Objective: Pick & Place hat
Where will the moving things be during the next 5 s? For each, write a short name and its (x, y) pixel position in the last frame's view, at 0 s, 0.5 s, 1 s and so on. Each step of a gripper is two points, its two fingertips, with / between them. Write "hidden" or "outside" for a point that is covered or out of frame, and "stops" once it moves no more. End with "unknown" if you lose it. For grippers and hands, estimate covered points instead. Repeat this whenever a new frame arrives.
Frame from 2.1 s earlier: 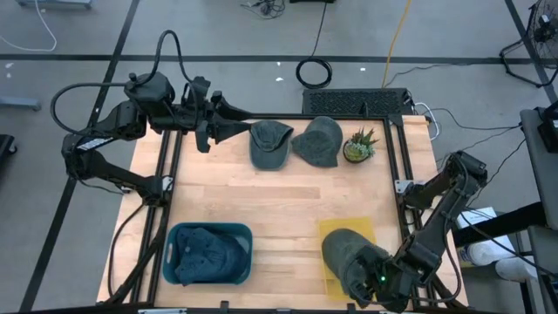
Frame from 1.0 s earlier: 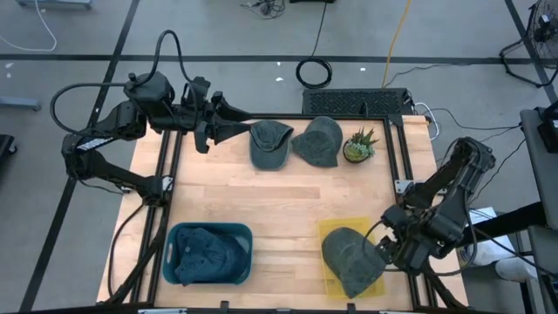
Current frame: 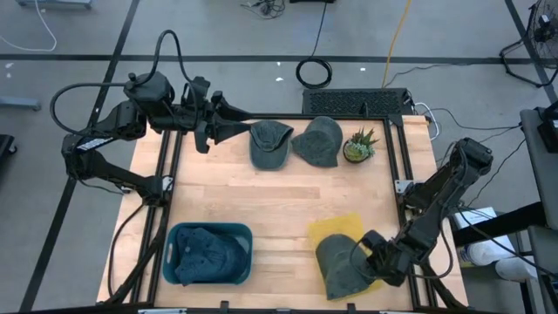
robot's left gripper: (252, 116)/(250, 126) (253, 116)/(251, 126) (253, 117)/(251, 126) (253, 117)/(251, 127) (256, 120)/(253, 130) (263, 112)/(265, 120) (265, 114)/(267, 122) (266, 114)/(268, 122) (265, 114)/(267, 122) (265, 115)/(267, 123) (223, 105)/(231, 116)
robot's right gripper: (369, 271)/(369, 271) (371, 264)/(371, 264) (373, 263)/(373, 263) (362, 242)/(362, 241) (342, 224)/(348, 212) (330, 203)/(334, 190) (322, 166)/(325, 150) (321, 129)/(329, 110) (324, 126)/(333, 112) (321, 120)/(330, 106) (318, 121)/(327, 107)

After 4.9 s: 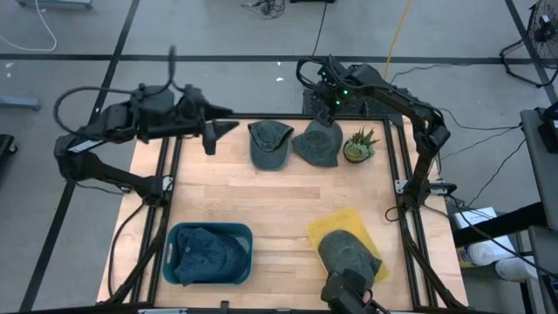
dark green baseball cap: (318, 142) (318, 142) (318, 142) (318, 142) (318, 142) (320, 140) (323, 135) (323, 120) (330, 110) (332, 124) (332, 142)
robot's left gripper: (234, 112)/(239, 123) (206, 109)/(214, 119) (204, 113)/(212, 123) (204, 112)/(211, 122) (204, 112)/(211, 122) (204, 112)/(211, 122) (204, 112)/(212, 122) (206, 114)/(212, 124) (208, 117)/(214, 127) stops
robot's right gripper: (319, 121)/(328, 107) (317, 121)/(326, 108) (318, 131)/(327, 119) (317, 137)/(326, 124) (318, 135)/(325, 124) (320, 129)/(320, 128) (323, 124)/(323, 124) (321, 108)/(321, 108) (332, 96)/(332, 96) (340, 98)/(340, 98) (329, 119)/(329, 119)

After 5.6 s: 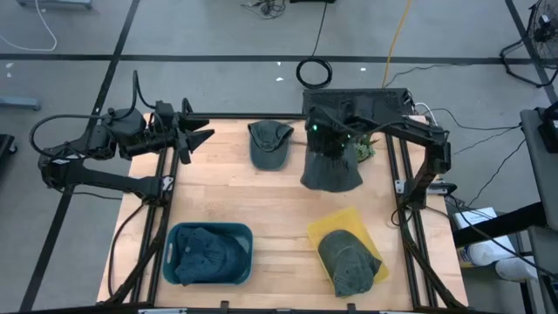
dark green baseball cap: (331, 164) (342, 196) (352, 224) (356, 231) (350, 237) (348, 245) stops
robot's left gripper: (210, 121)/(215, 130) (210, 123)/(215, 131) (211, 123)/(215, 131) (211, 125)/(215, 133) (211, 125)/(215, 134) (213, 132)/(216, 141) stops
robot's right gripper: (325, 153)/(325, 153) (333, 181)/(333, 181) (347, 220)/(347, 220) (347, 226)/(347, 226) (340, 232)/(340, 232) (338, 240)/(338, 240) (339, 242)/(339, 242) (338, 243)/(338, 243) (339, 243)/(337, 240) (341, 243)/(334, 230) (327, 228)/(321, 211)

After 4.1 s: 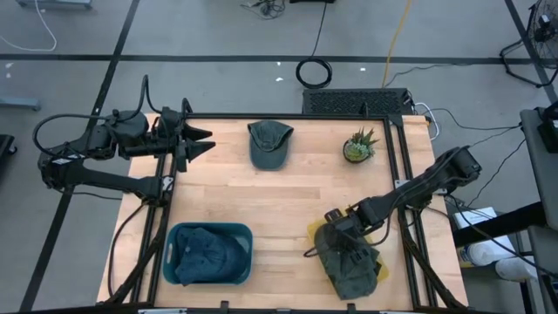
robot's left gripper: (213, 134)/(216, 143) (213, 135)/(216, 144) (213, 134)/(216, 143) (213, 133)/(216, 143) (212, 121)/(222, 134) (222, 127)/(239, 136) (229, 134)/(246, 140) (237, 150)/(254, 155) (247, 154)/(263, 159) (251, 153)/(266, 157) (252, 153)/(265, 156)
robot's right gripper: (339, 244)/(336, 239) (341, 244)/(333, 230) (322, 222)/(317, 204) (306, 190)/(304, 172) (306, 174)/(304, 159) (311, 170)/(308, 154) stops

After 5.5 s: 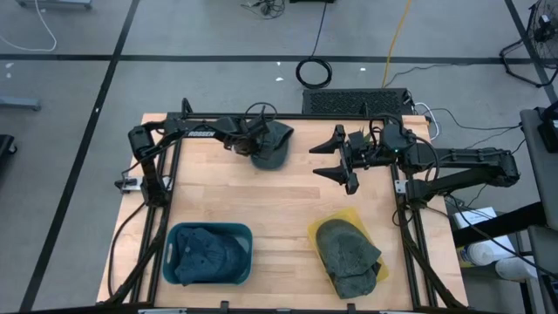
dark green baseball cap: (270, 144) (276, 152) (280, 154) (288, 130) (291, 116) (285, 133) (281, 153) (281, 162) (282, 171) stops
robot's left gripper: (251, 153)/(256, 154) (257, 160)/(257, 160) (260, 159)/(261, 159) (267, 141)/(268, 141) (275, 127)/(275, 127) (264, 146)/(264, 145) (252, 174)/(251, 174) (250, 184)/(250, 184) (254, 182)/(254, 182) (254, 182)/(254, 182) (260, 177)/(260, 177)
robot's right gripper: (313, 170)/(310, 152) (314, 170)/(310, 153) (317, 166)/(312, 148) (319, 163)/(313, 145) (319, 164)/(314, 145) (321, 162)/(317, 140) (322, 162)/(320, 138) (330, 170)/(328, 144) (325, 180)/(321, 152) (324, 171)/(322, 146) (329, 148)/(324, 129)

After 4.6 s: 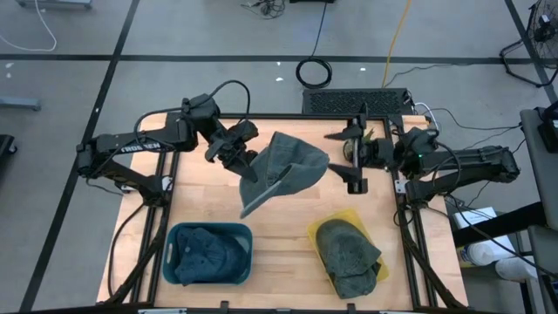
dark green baseball cap: (282, 170) (282, 167) (284, 163) (294, 161) (299, 162) (299, 161) (284, 154) (269, 147) (264, 144) (284, 143) (295, 139)
robot's left gripper: (256, 181)/(255, 181) (261, 176)/(261, 176) (272, 164)/(271, 164) (279, 156)/(279, 156) (280, 156)/(280, 157) (280, 156)/(280, 156) (279, 158)/(279, 159) (268, 154)/(268, 154) (265, 150)/(264, 150) (271, 154)/(270, 155) (276, 152)/(276, 152)
robot's right gripper: (325, 164)/(324, 139) (330, 142)/(323, 128) (325, 143)/(315, 148) (318, 145)/(308, 156) (307, 150)/(297, 162) (299, 157)/(298, 158) (307, 152)/(307, 152) (324, 145)/(324, 145) (320, 139)/(308, 150) (302, 138)/(290, 156) (304, 131)/(288, 141)

